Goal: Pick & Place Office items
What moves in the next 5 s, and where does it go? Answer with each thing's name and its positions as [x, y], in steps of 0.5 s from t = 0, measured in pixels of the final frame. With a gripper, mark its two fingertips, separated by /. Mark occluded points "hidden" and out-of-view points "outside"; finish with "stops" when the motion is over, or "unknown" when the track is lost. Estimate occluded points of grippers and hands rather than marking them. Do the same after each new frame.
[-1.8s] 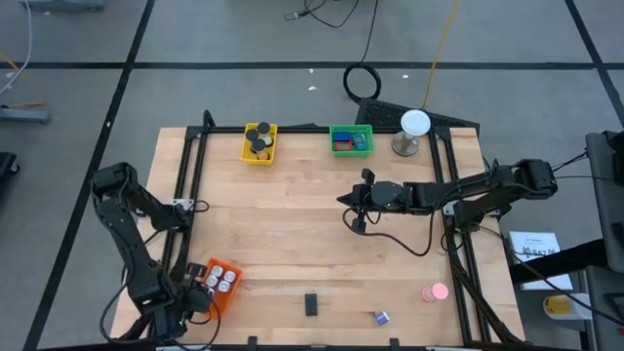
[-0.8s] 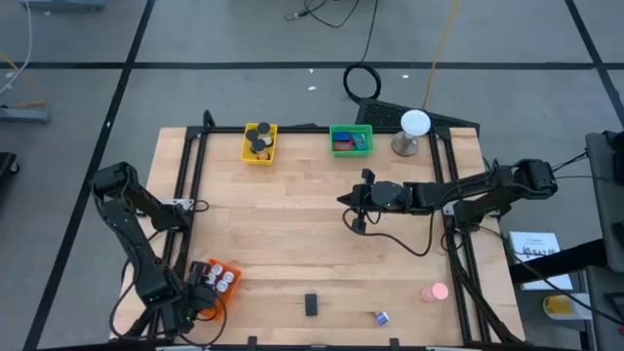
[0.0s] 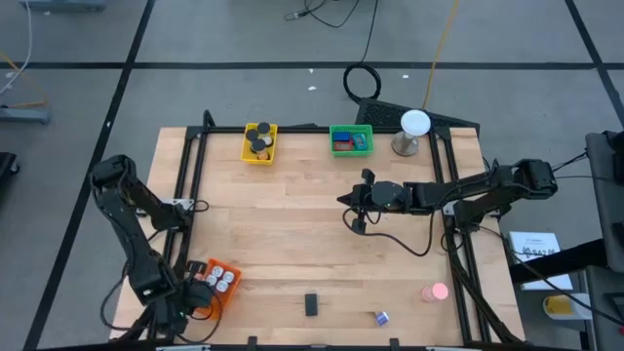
small black box: [311, 304] [311, 304] [311, 304] [311, 304] [312, 305] [320, 283] [328, 234] [329, 210] stops
robot's left gripper: [202, 299]/[199, 305] [244, 299]/[244, 299] [282, 252]/[282, 253] [302, 282]/[294, 292] [319, 297]/[304, 309] [322, 282]/[315, 289] [335, 227]/[334, 236] [325, 200]/[327, 216] [300, 197]/[301, 203] [281, 196]/[282, 199] [281, 196]/[281, 199]
robot's right gripper: [337, 199]/[337, 199] [337, 199]/[337, 199] [336, 202]/[336, 202] [334, 204]/[334, 204] [335, 205]/[335, 205] [334, 211]/[334, 211] [334, 211]/[334, 211] [337, 200]/[337, 200] [330, 187]/[331, 187] [328, 180]/[328, 180] [332, 196]/[335, 189]

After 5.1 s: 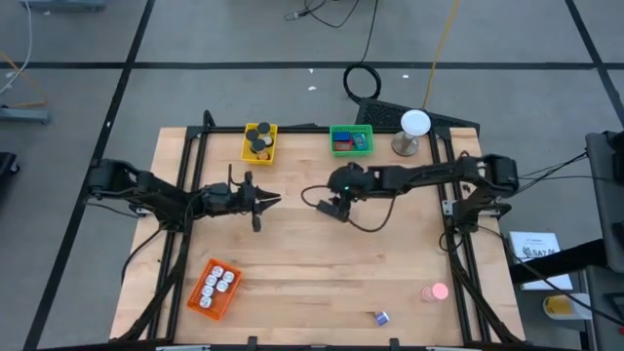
small black box: [327, 208] [325, 208] [324, 209] [325, 208] hidden hidden hidden hidden hidden [362, 137] [362, 137]
robot's right gripper: [330, 200]/[334, 190] [322, 211]/[327, 199] [319, 208]/[325, 195] [321, 215]/[327, 203] [324, 203]/[328, 196] [351, 142]/[359, 139] [354, 137]/[362, 134] [355, 138]/[365, 135] [357, 140]/[364, 136] [366, 210]/[366, 210] [411, 258]/[412, 257]

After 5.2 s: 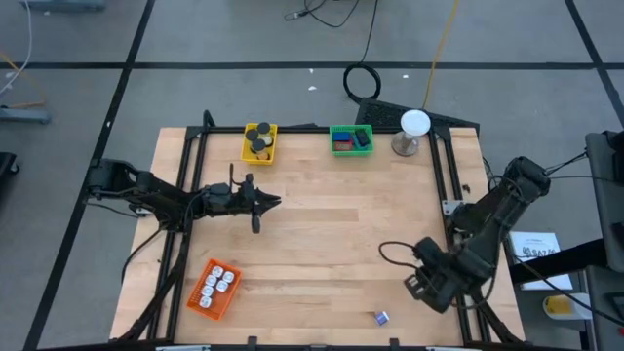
pink bottle: hidden hidden [435, 292] hidden hidden hidden hidden hidden hidden [303, 191] [303, 191]
robot's left gripper: [281, 199]/[282, 202] [281, 199]/[282, 202] [281, 200]/[281, 203] [280, 200]/[281, 203] [271, 194]/[272, 197] [269, 190]/[270, 193] [269, 190]/[269, 193] [269, 191]/[270, 194] [274, 194]/[275, 196] [286, 189]/[287, 193] [299, 181]/[305, 196]
robot's right gripper: [422, 273]/[428, 269] [437, 292]/[453, 282] [432, 295]/[449, 284] [429, 293]/[439, 286] [368, 240]/[374, 231] [308, 198]/[311, 188] [301, 196]/[303, 186] [296, 195]/[299, 184] [303, 189]/[306, 175] [332, 189]/[332, 189] [345, 185]/[345, 184]

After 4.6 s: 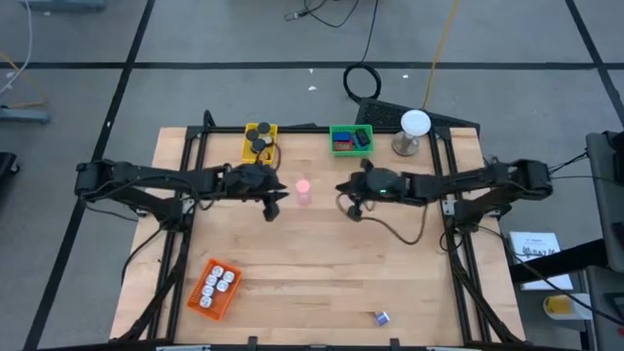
pink bottle: [303, 191] [303, 191] [304, 190] [305, 188] [300, 183] [252, 165] [243, 157] [245, 153] stops
robot's left gripper: [287, 187]/[289, 193] [301, 178]/[309, 195] [302, 176]/[311, 194] [302, 175]/[310, 190] [303, 176]/[308, 186] [248, 156]/[256, 164] [242, 143]/[250, 149] [246, 138]/[255, 144] [247, 141]/[257, 147] [243, 140]/[256, 149] [248, 151]/[255, 160]
robot's right gripper: [336, 188]/[336, 187] [345, 186]/[345, 186] [344, 186]/[344, 186] [344, 186]/[344, 186] [344, 186]/[344, 186] [345, 186]/[345, 186] [344, 186]/[344, 186] [344, 186]/[344, 186] [344, 186]/[344, 186] [344, 186]/[344, 186] [342, 203]/[342, 203]

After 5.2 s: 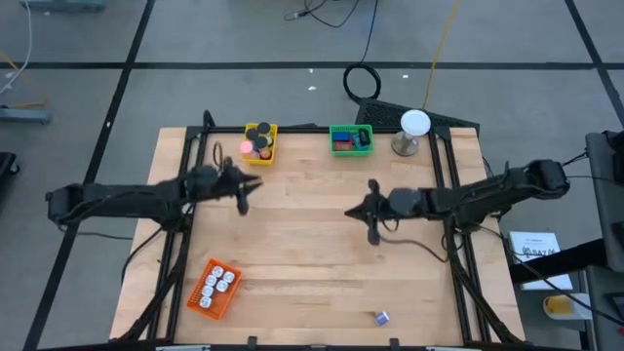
small purple bottle with white cap: [381, 318] [381, 318] [381, 318] [378, 315] [374, 313] hidden hidden hidden hidden hidden [341, 235]
robot's left gripper: [262, 178]/[264, 182] [271, 205]/[271, 206] [279, 201]/[279, 202] [279, 202]/[279, 203] [278, 201]/[278, 202] [274, 190]/[274, 191] [274, 189]/[274, 190] [274, 189]/[274, 190] [275, 192]/[276, 193] [281, 198]/[281, 199] [311, 211]/[312, 212]
robot's right gripper: [344, 214]/[344, 214] [363, 269]/[364, 265] [383, 325]/[381, 307] [382, 330]/[381, 315] [373, 320]/[373, 310] [340, 248]/[341, 240] [351, 233]/[352, 225] [349, 238]/[350, 228] [343, 241]/[345, 228] [338, 235]/[339, 226] [347, 198]/[347, 198]

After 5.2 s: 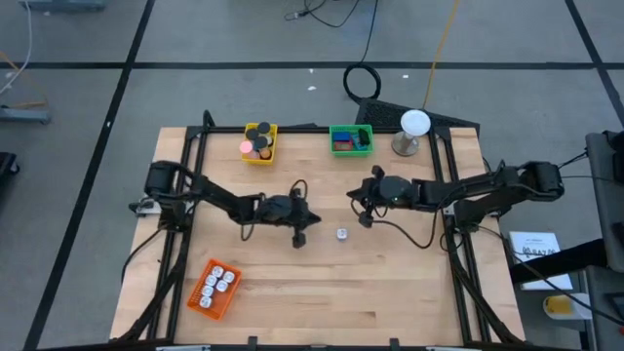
small purple bottle with white cap: [341, 235] [341, 235] [341, 235] [342, 237] [310, 253] [276, 270] [242, 287] [215, 300] stops
robot's left gripper: [321, 219]/[321, 220] [337, 227]/[337, 243] [346, 228]/[347, 245] [348, 233]/[349, 241] [317, 250]/[315, 259] [250, 288]/[246, 298] [224, 297]/[222, 307] [223, 299]/[222, 309] [223, 299]/[221, 310] [238, 285]/[238, 287] [273, 229]/[273, 229]

